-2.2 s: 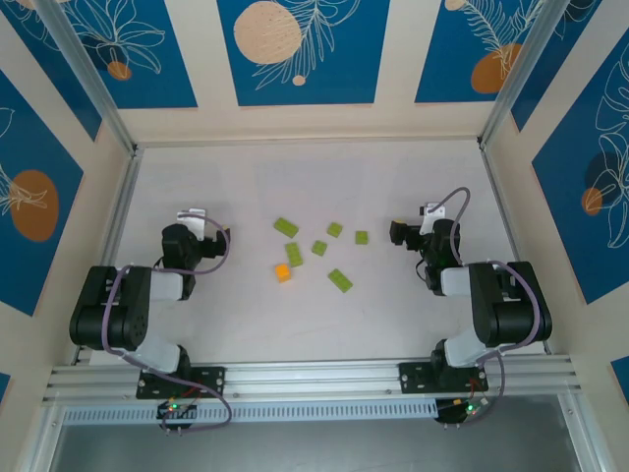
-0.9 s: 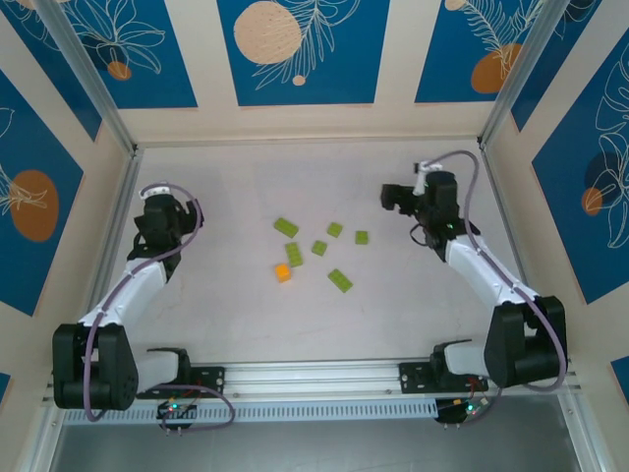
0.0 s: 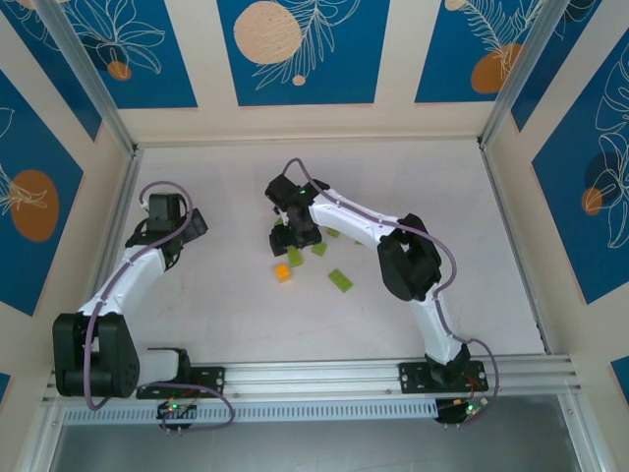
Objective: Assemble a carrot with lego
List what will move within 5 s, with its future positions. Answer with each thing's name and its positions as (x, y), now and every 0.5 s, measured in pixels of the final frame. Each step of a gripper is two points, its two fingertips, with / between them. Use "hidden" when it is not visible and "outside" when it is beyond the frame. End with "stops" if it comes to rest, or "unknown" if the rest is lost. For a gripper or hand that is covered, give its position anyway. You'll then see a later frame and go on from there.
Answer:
long green lego brick: (294, 255) (294, 255) (294, 255) (296, 253) (291, 252) (287, 264) (285, 268) stops
robot's right gripper: (282, 251)/(304, 244) (283, 252)/(301, 246) (287, 255)/(303, 250) (292, 256)/(302, 252) (285, 252)/(295, 248) (280, 266)/(290, 262) stops

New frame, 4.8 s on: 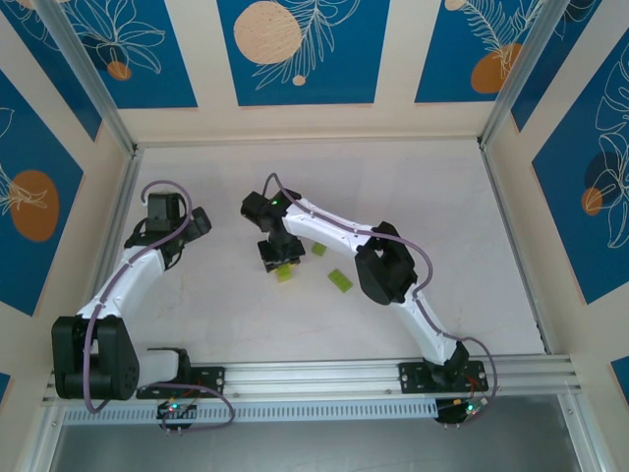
robot's right gripper: (277, 269)/(287, 266) (278, 270)/(288, 266) (278, 273)/(288, 269) (278, 273)/(287, 268) (283, 282)/(289, 271) (283, 294)/(293, 275) (277, 244)/(292, 223) (290, 222)/(304, 207) (279, 229)/(292, 216) (278, 231)/(289, 219) (282, 236)/(292, 225)

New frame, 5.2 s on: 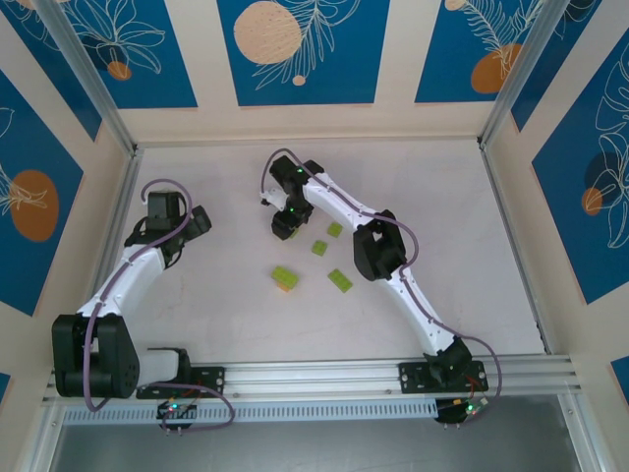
long green lego brick: (286, 227) (288, 227) (288, 227) (293, 226) (292, 247) (287, 272) (286, 272) stops
robot's left gripper: (168, 234)/(200, 219) (168, 234)/(200, 219) (168, 234)/(200, 219) (168, 232)/(199, 217) (168, 232)/(199, 217) (168, 232)/(199, 217) (177, 228)/(207, 214) (192, 223)/(223, 216) stops
robot's right gripper: (282, 236)/(292, 225) (282, 235)/(292, 225) (282, 235)/(291, 226) (287, 233)/(295, 227) (287, 255)/(296, 247) (284, 275)/(292, 268) (282, 275)/(290, 268) (283, 278)/(291, 271) stops

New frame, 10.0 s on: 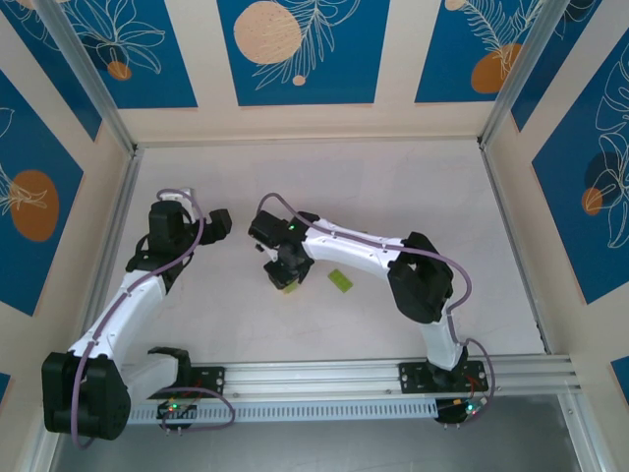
orange lego block: (286, 284) (295, 269) (294, 269) stops
long green lego brick: (285, 280) (295, 265) (294, 265) stops
long green lego brick: (285, 279) (295, 262) stops
robot's right gripper: (283, 280)/(291, 274) (293, 263)/(300, 256) (289, 271)/(295, 263) (286, 276)/(299, 258) (302, 239)/(318, 223) (314, 248)/(326, 235) (315, 252)/(326, 241) (317, 252)/(324, 245) (302, 242)/(310, 235) (290, 254)/(298, 246) (288, 261)/(296, 254)

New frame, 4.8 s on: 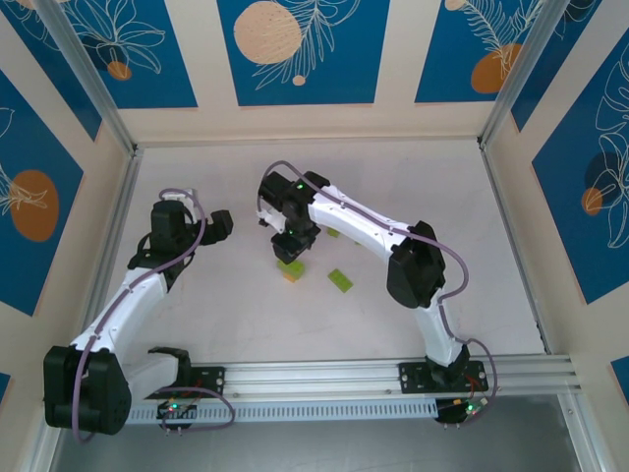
robot's right gripper: (288, 259)/(296, 251) (288, 262)/(296, 254) (288, 264)/(296, 256) (289, 267)/(297, 259) (289, 268)/(297, 260) (290, 269)/(297, 261) (289, 271)/(297, 262) (286, 278)/(299, 263) (296, 260)/(316, 241) (335, 286)/(355, 271) (331, 287)/(348, 274)

